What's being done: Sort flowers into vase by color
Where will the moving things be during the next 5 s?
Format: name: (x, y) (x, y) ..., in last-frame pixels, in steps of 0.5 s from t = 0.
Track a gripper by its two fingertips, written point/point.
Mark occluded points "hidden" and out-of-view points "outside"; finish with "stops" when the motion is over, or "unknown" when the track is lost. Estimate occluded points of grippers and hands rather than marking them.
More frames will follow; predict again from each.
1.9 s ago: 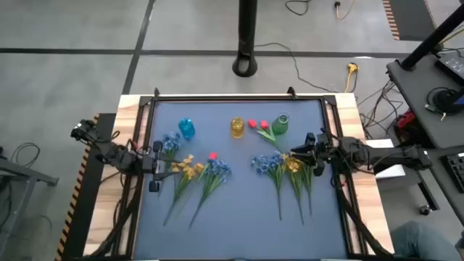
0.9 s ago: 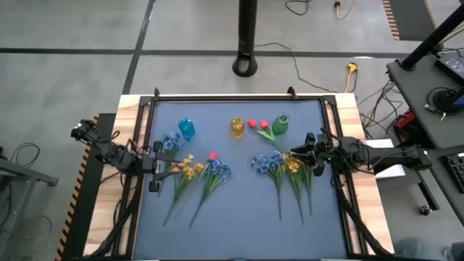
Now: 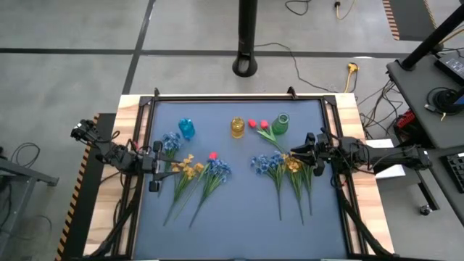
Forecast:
robot's left gripper: (180, 164)/(179, 173) (180, 164)/(179, 173) (180, 164)/(179, 173) (180, 164)/(179, 173) (180, 164)/(179, 173) (180, 164)/(179, 173) (180, 164)/(179, 173) (180, 163)/(179, 171) (178, 157)/(176, 163) (178, 150)/(177, 154) (189, 170)/(191, 175)

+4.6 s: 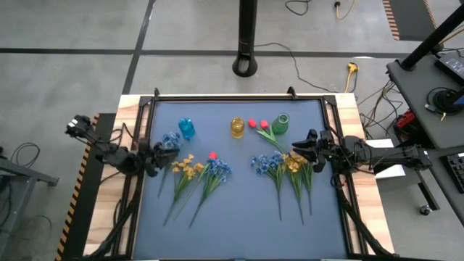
yellow flower sprig: (183, 184) (183, 184) (183, 184) (183, 184) (183, 184) (182, 186) (190, 182) (211, 158) (225, 118) (235, 98) (236, 96)
robot's left gripper: (180, 152)/(179, 156) (184, 174)/(187, 178) (170, 181)/(178, 187) (181, 183)/(188, 189) (176, 189)/(183, 194) (176, 190)/(179, 193) (179, 191)/(179, 191) (222, 170)/(222, 170) (234, 117)/(234, 117) (241, 105)/(241, 105) (239, 101)/(239, 101)

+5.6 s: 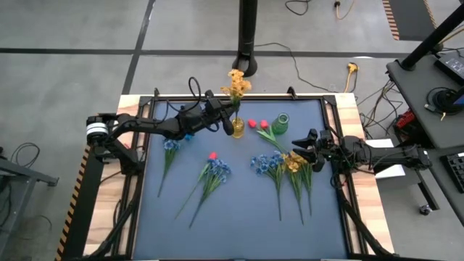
yellow flower sprig: (236, 97) (236, 109) stops
robot's left gripper: (239, 103)/(240, 104) (236, 107)/(240, 114) (225, 118)/(230, 128) (210, 145)/(215, 155) (202, 164)/(207, 173) (192, 172)/(198, 181) (182, 179)/(189, 188) (180, 179)/(187, 187) (181, 180)/(186, 190) (189, 182)/(192, 193) (198, 171)/(200, 184)
robot's right gripper: (291, 151)/(290, 144) (291, 151)/(290, 144) (291, 151)/(290, 144) (287, 155)/(287, 150) (281, 166)/(282, 160) (283, 179)/(284, 172) (297, 188)/(300, 181) (300, 185)/(305, 178) (304, 193)/(311, 189) (305, 193)/(311, 188) (302, 180)/(308, 175)

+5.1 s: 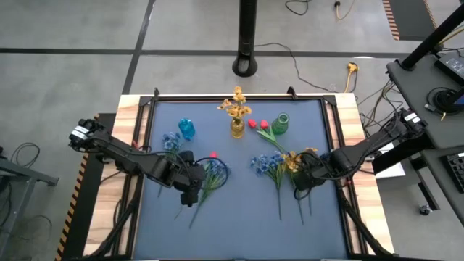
red tulip: (270, 140) (270, 140) (270, 140) (270, 140) (270, 140) (270, 140) (270, 140) (270, 140) (270, 139) (269, 139) (265, 150)
red tulip: (276, 142) (276, 142) (276, 142) (276, 142) (276, 142) (276, 142) (276, 142) (275, 142) (275, 143) (274, 144) (268, 155)
blue flower sprig: (272, 178) (272, 178) (272, 178) (272, 178) (272, 178) (272, 178) (272, 178) (271, 179) (269, 183) (268, 186) (268, 187)
robot's left gripper: (198, 171)/(199, 184) (204, 155)/(206, 167) (201, 161)/(201, 173) (199, 157)/(200, 169) (197, 152)/(200, 163) stops
robot's right gripper: (298, 175)/(305, 170) (277, 155)/(283, 149) (271, 151)/(277, 146) (269, 148)/(277, 144) (269, 146)/(279, 140) (268, 146)/(277, 141) (269, 144)/(276, 140) (273, 143)/(276, 142) (272, 144)/(273, 144) (273, 146)/(273, 146) (271, 156)/(271, 156)

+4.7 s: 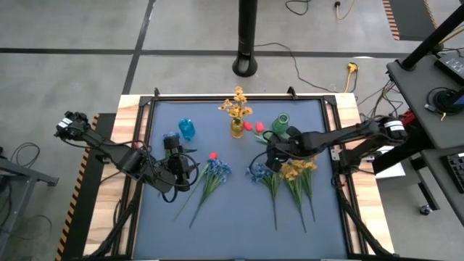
red tulip: (268, 141) (264, 153) (262, 155) (262, 156) (259, 155) (254, 150) (248, 146) (234, 160) (224, 172) (221, 173) (218, 171)
red tulip: (273, 145) (267, 158) stops
robot's left gripper: (197, 152)/(199, 163) (197, 152)/(199, 163) (197, 152)/(199, 163) (197, 152)/(199, 163) (197, 152)/(199, 163) (198, 152)/(200, 163) (199, 152)/(202, 164) (215, 166)/(216, 179) (230, 170)/(231, 183) (232, 170)/(233, 175) (230, 167)/(230, 167)
robot's right gripper: (274, 147)/(275, 147) (269, 159)/(269, 158) (260, 163)/(262, 156) (259, 160)/(260, 154) (259, 155)/(259, 155) (254, 149)/(254, 149) (249, 142)/(250, 141) (233, 163)/(233, 162) (221, 171)/(221, 170) (223, 173)/(223, 172) (226, 168)/(227, 157)

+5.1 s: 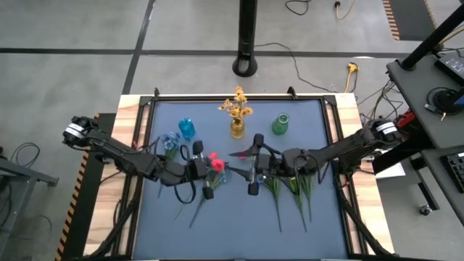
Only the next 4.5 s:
red tulip: (217, 170) (189, 130) (178, 99) (177, 95) (179, 97) (182, 104) (186, 114) (189, 119) stops
robot's left gripper: (228, 162)/(228, 162) (200, 124)/(200, 124) (185, 101)/(185, 101) (182, 102)/(182, 102) (183, 105)/(183, 105) (186, 108)/(186, 108) (183, 113)/(186, 115) (176, 120)/(181, 124) (178, 137)/(182, 141) (182, 165)/(184, 171)
robot's right gripper: (228, 166)/(230, 154) (241, 163)/(243, 150) (242, 164)/(243, 152) (242, 165)/(244, 153) (242, 165)/(244, 153) (243, 165)/(244, 153) (243, 165)/(244, 153) (243, 166)/(245, 154) (255, 169)/(258, 159) (268, 176)/(272, 168)

